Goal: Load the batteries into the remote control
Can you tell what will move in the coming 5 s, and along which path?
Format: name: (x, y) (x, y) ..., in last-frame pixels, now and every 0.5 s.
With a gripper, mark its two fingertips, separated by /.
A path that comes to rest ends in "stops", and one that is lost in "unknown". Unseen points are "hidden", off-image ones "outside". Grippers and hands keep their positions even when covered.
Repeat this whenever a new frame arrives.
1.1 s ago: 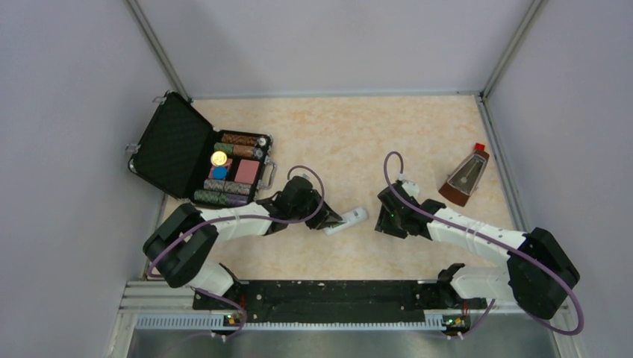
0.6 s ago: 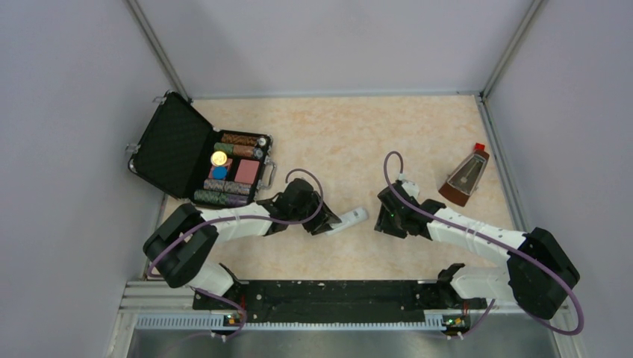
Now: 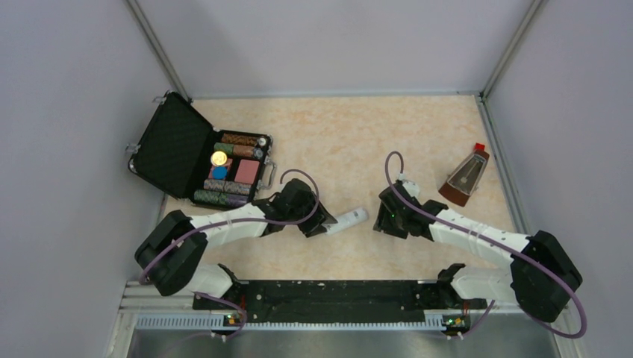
robot's left gripper: (326, 229)/(336, 221) (322, 225)/(328, 220) (318, 232)/(326, 227) (320, 233)/(328, 227) (322, 231)/(329, 226) (312, 221)/(320, 216) (293, 208)/(301, 203) (288, 208)/(296, 202) (286, 210)/(294, 204) stops
robot's right gripper: (376, 227)/(388, 230) (349, 215)/(357, 215) (337, 220)/(343, 219) (337, 223)/(342, 222) (339, 221)/(345, 221) (351, 222)/(359, 222) (349, 227)/(357, 227) (333, 219)/(339, 218) (332, 221)/(337, 220) (341, 221)/(358, 221) (336, 223)/(356, 226)

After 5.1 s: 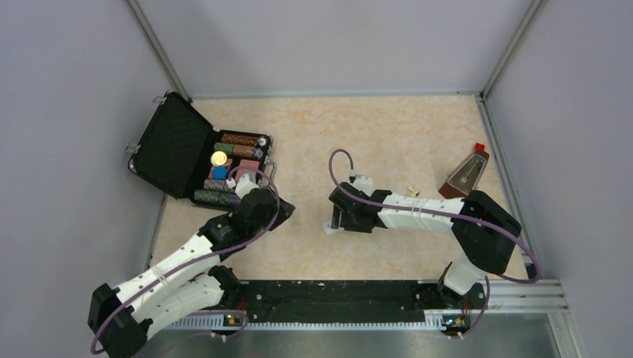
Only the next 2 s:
robot's left gripper: (284, 213)/(292, 207) (283, 212)/(291, 206) (282, 212)/(291, 206) (280, 211)/(290, 205) (263, 205)/(289, 198)
robot's right gripper: (336, 224)/(356, 227) (334, 225)/(347, 226) (335, 225)/(345, 223) (335, 222)/(348, 217) (360, 192)/(382, 189)

